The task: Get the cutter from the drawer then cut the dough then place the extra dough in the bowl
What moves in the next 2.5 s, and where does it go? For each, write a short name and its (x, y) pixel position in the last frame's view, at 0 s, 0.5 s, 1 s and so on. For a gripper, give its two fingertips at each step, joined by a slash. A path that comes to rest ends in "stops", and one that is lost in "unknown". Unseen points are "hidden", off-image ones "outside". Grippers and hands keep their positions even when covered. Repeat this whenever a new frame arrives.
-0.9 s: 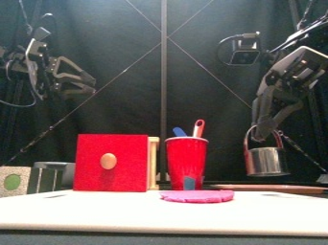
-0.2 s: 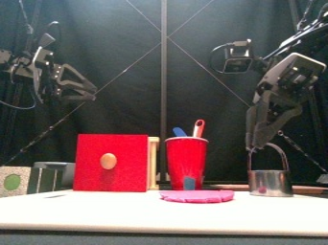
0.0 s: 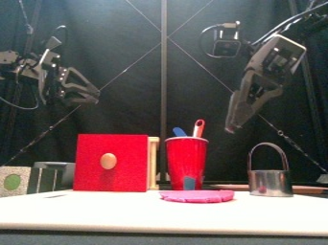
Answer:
left gripper: (99, 93)/(98, 101) (120, 115)/(117, 117) (127, 136)/(123, 136) (130, 145)/(125, 145) stops
right gripper: (231, 132)/(227, 129) (182, 125)/(178, 122) (131, 137)/(129, 134) (103, 160)/(105, 157) (99, 176)/(104, 167) (102, 177)/(108, 168)

